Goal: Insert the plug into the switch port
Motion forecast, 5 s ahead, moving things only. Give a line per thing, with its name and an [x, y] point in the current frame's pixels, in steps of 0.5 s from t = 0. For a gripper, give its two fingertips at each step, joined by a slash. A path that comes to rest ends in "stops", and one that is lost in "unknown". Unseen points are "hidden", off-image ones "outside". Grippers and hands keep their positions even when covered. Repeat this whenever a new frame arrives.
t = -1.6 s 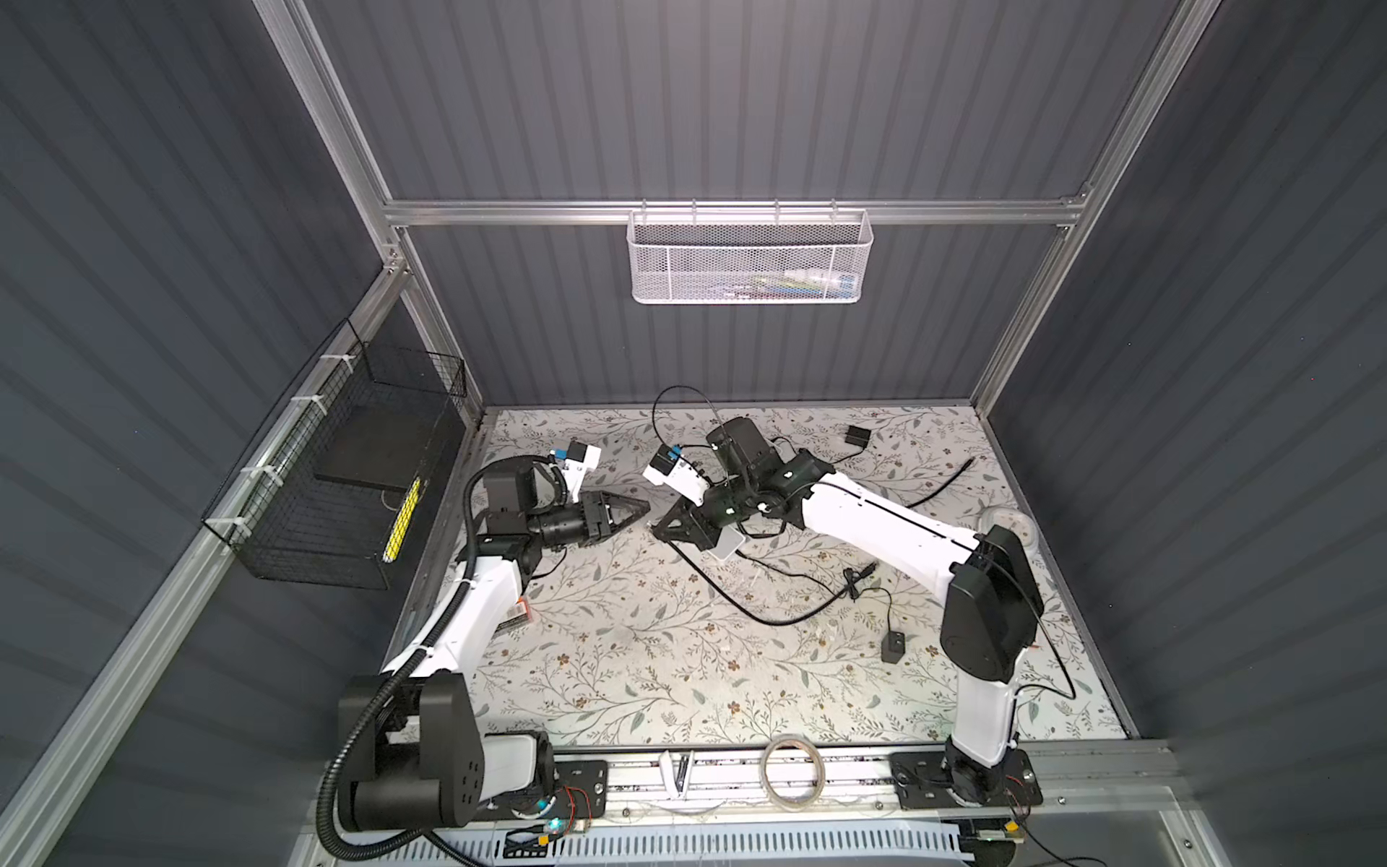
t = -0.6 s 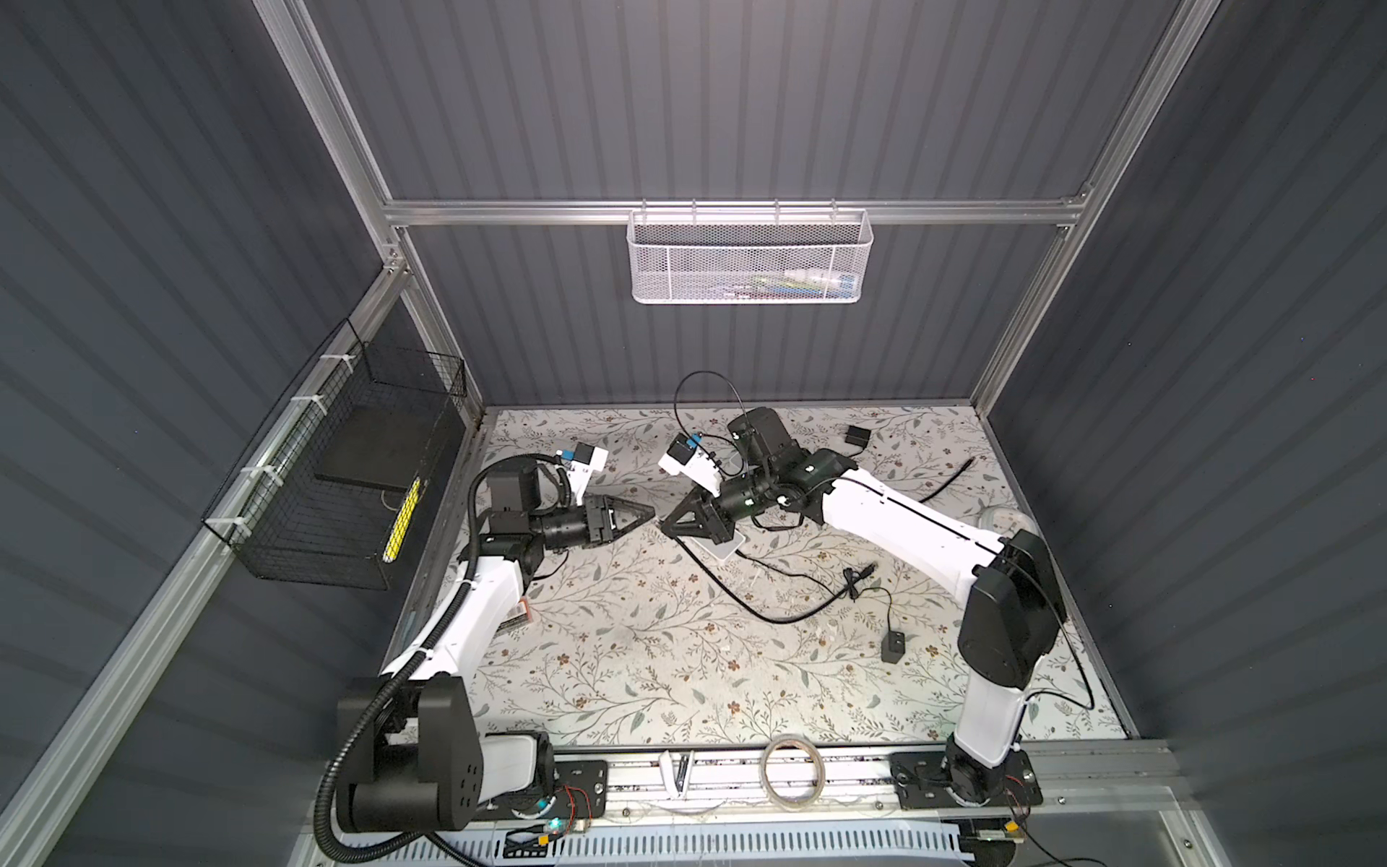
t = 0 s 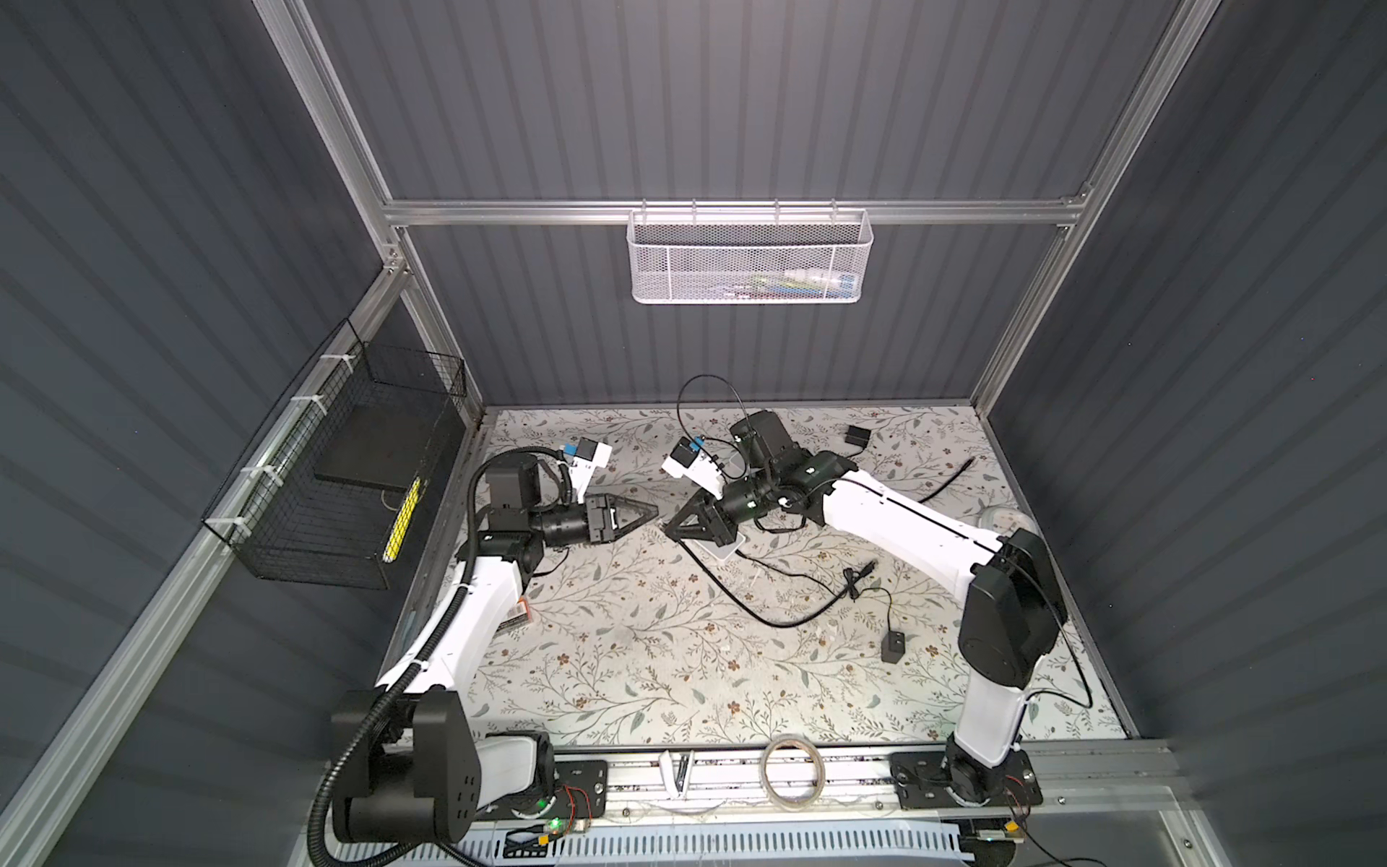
thick black network cable with plug: [772, 622] [771, 621] [770, 620] [768, 620] [767, 620] [767, 619] [774, 612] [793, 597] [826, 546] [836, 569] [836, 571]
robot's left gripper: [653, 513]/[657, 511] [659, 517]/[662, 517] [660, 518]/[661, 518] [658, 515]/[660, 515] [657, 514]/[658, 514] [657, 515]/[658, 514] [653, 513]/[660, 509] [611, 497]/[632, 493] [652, 523]/[680, 533] [672, 504]/[701, 544] [702, 510]/[707, 557]
robot's right gripper: [668, 533]/[669, 532] [666, 532]/[667, 530] [665, 531]/[666, 529] [675, 527]/[678, 521] [667, 540]/[673, 529] [662, 537]/[665, 529] [663, 534]/[665, 530] [688, 503]/[691, 499] [753, 460]/[756, 456] [787, 490]/[790, 486] [794, 503]/[798, 499]

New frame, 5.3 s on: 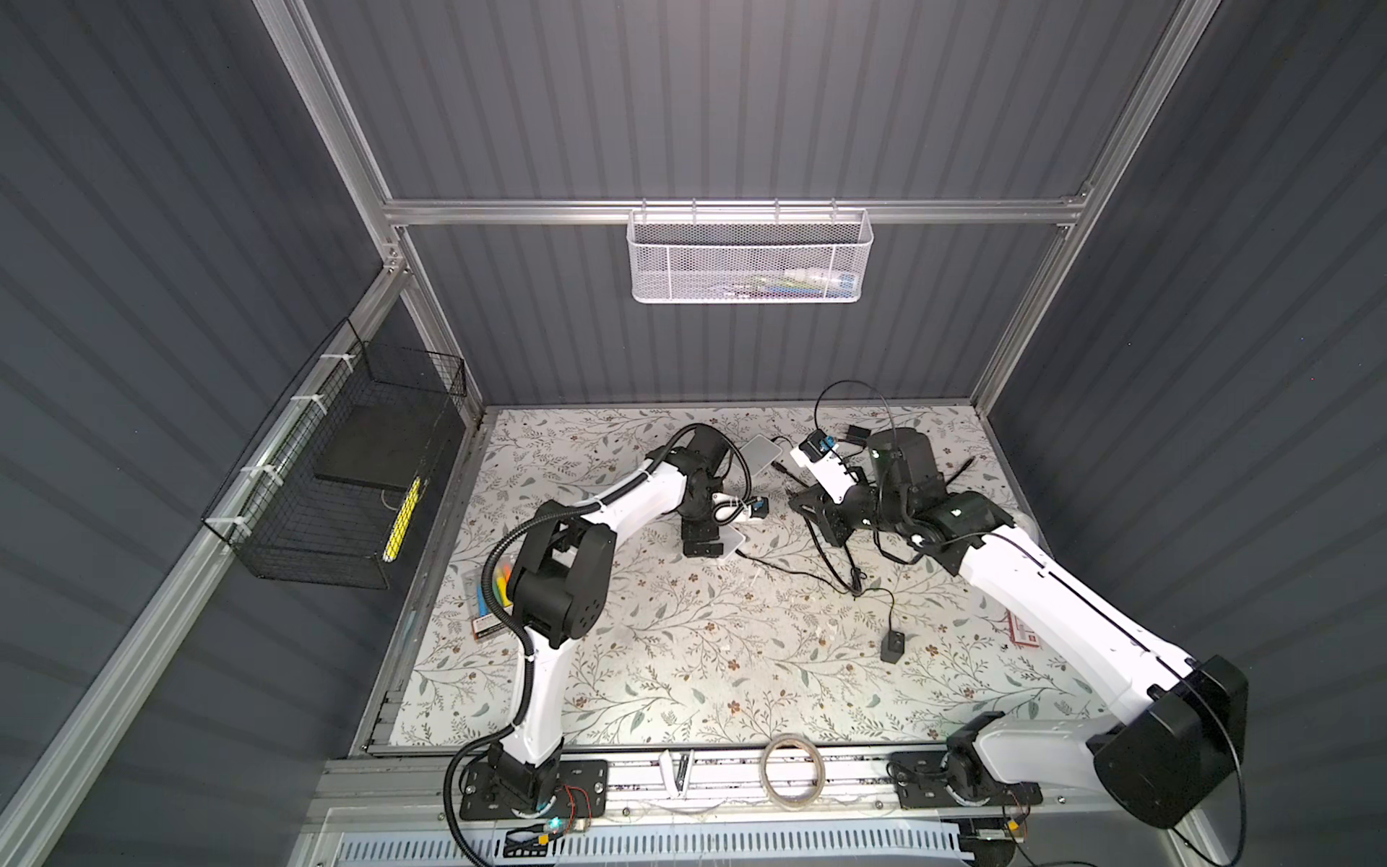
thick black network cable with plug: [836, 572] [838, 572] [839, 572] [839, 572] [839, 572] [839, 572] [845, 576] [858, 583] [869, 588] [883, 600] [897, 615]
small light grey network switch: [715, 533] [715, 533] [716, 532] [719, 529] [721, 531] [716, 535] [700, 558] stops
robot's left gripper: [713, 508]/[713, 554] [716, 507]/[714, 552] [716, 509]/[713, 553] [717, 516]/[714, 558] [722, 515]/[717, 559] [719, 527]/[718, 559] [679, 546]/[701, 585] [673, 483]/[706, 520] [664, 452]/[703, 480] [672, 486]/[697, 506] [680, 525]/[697, 566]
robot's right gripper: [792, 504]/[795, 501] [795, 501]/[799, 498] [794, 501]/[797, 498] [794, 501]/[797, 498] [793, 503]/[796, 500] [793, 504]/[795, 501] [791, 509]/[794, 506] [801, 528]/[804, 526] [823, 513]/[827, 510] [830, 526]/[834, 523] [833, 541]/[837, 538]

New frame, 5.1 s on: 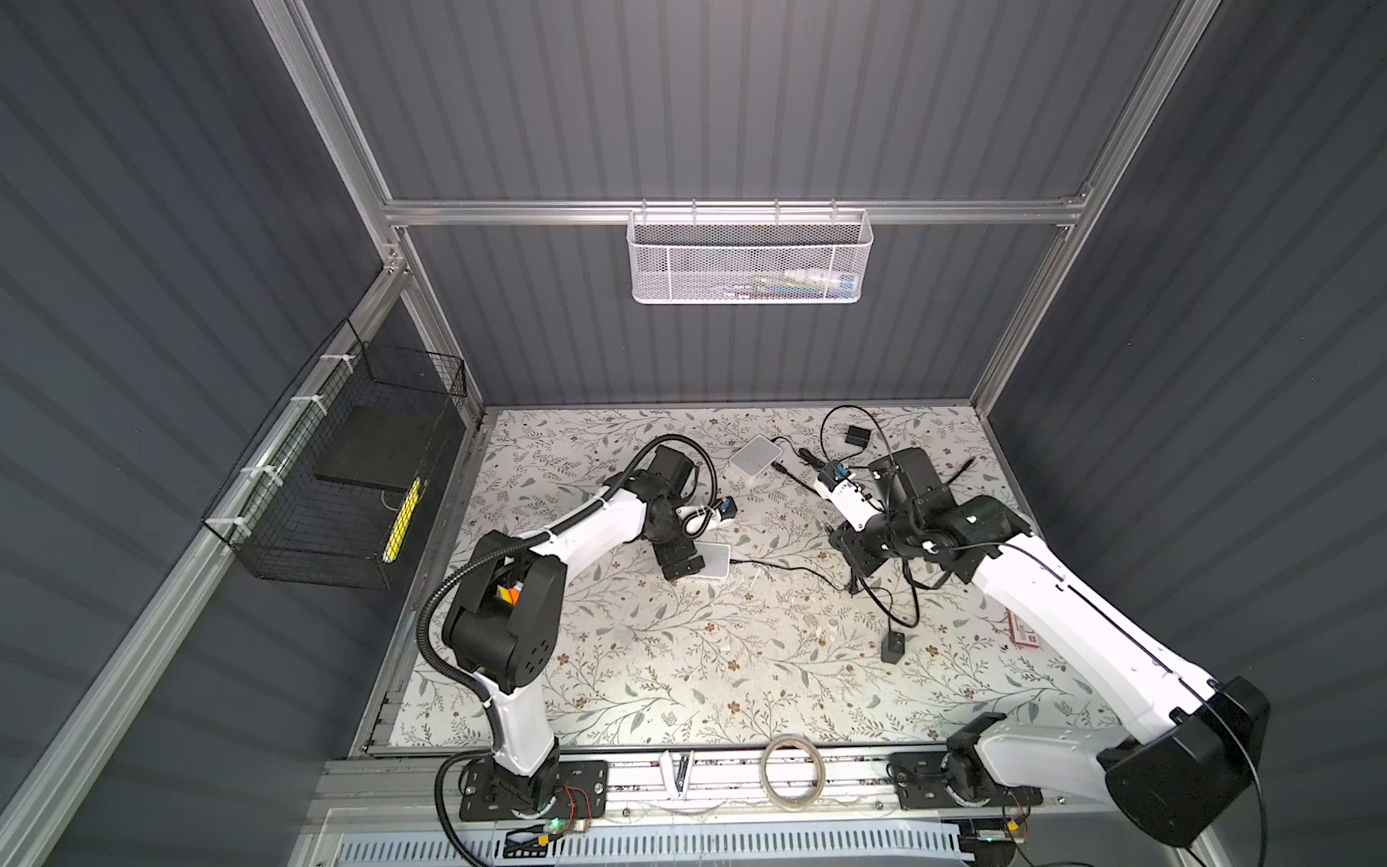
thick black network cable with plug: [899, 618] [901, 619] [905, 621] [906, 622] [904, 622] [897, 615] [882, 615] [860, 640] [836, 648] [816, 636] [809, 631]
small light grey network switch: [700, 559] [700, 559] [700, 559] [701, 557] [689, 554] [664, 550] stops
black power adapter with thin cord: [893, 644] [893, 644] [893, 644] [893, 644] [889, 639] [869, 624] [850, 611] stops
robot's left gripper: [680, 526]/[696, 571] [694, 528]/[701, 575] [696, 534]/[700, 578] [694, 546]/[698, 582] [675, 550]/[691, 578] [644, 560]/[672, 579] [642, 549]/[674, 562] [628, 526]/[666, 539] [617, 538]/[647, 540] [629, 539]/[654, 541] [641, 550]/[662, 549]
robot's right gripper: [833, 542]/[837, 539] [831, 544]/[835, 541] [830, 544]/[834, 541] [830, 544]/[834, 541] [827, 547]/[830, 544] [809, 544]/[812, 541] [797, 535]/[801, 531] [765, 582]/[768, 579] [724, 586]/[726, 583] [702, 576]/[704, 574] [697, 571]/[700, 569]

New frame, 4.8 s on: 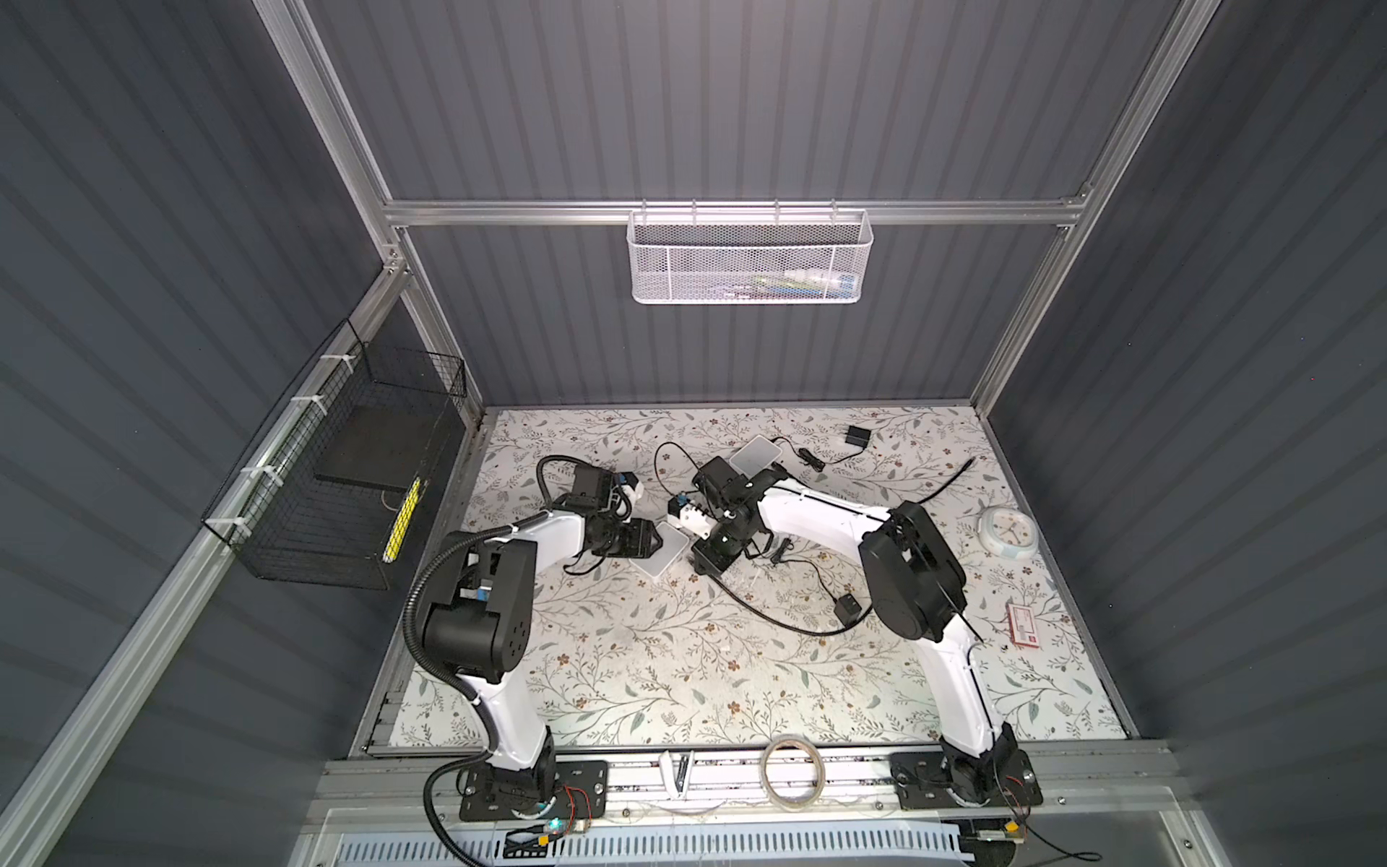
robot's left gripper: [638, 543]/[661, 544] [646, 552]/[665, 550] [648, 552]/[666, 551] [650, 551]/[669, 549] [651, 549]/[670, 548] [656, 550]/[670, 550] [661, 553]/[672, 552] stops

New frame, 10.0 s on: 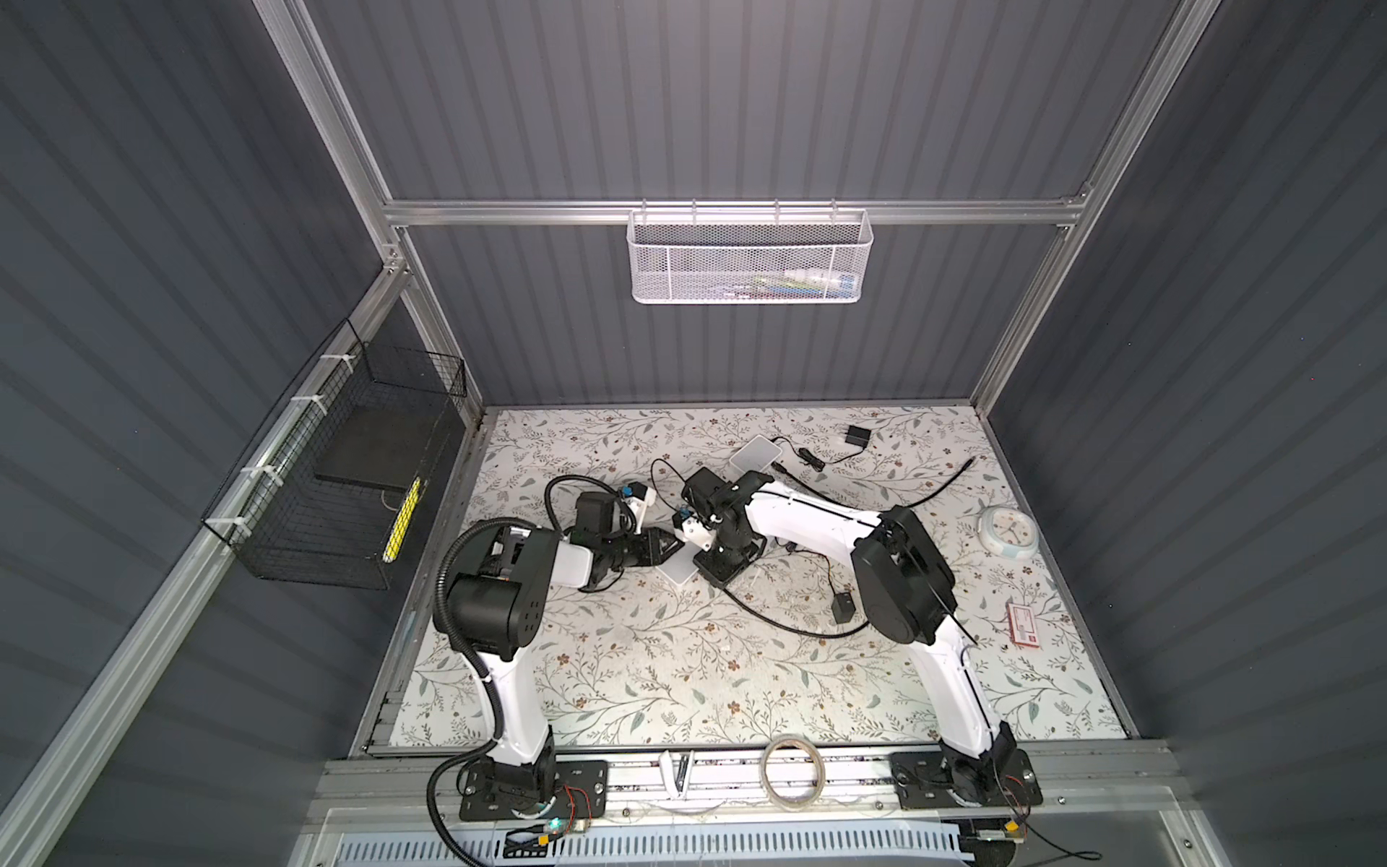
robot's left gripper: [678, 546]/[685, 545] [680, 543]/[687, 543] [681, 543]/[688, 542] [683, 541]/[689, 541] [686, 541]/[691, 541] [687, 541]/[693, 541] [687, 538]/[694, 538] [677, 529]/[692, 527] [600, 452]/[647, 454] [537, 525]/[591, 518] [538, 541]/[590, 535]
robot's right gripper: [713, 582]/[715, 581] [713, 580]/[715, 578] [713, 580]/[715, 579] [713, 579]/[715, 577] [714, 579]/[716, 577] [714, 577]/[716, 575] [716, 575]/[718, 574] [716, 543]/[726, 535] [776, 505]/[821, 484] [889, 491]/[948, 493] [915, 523]/[973, 534]

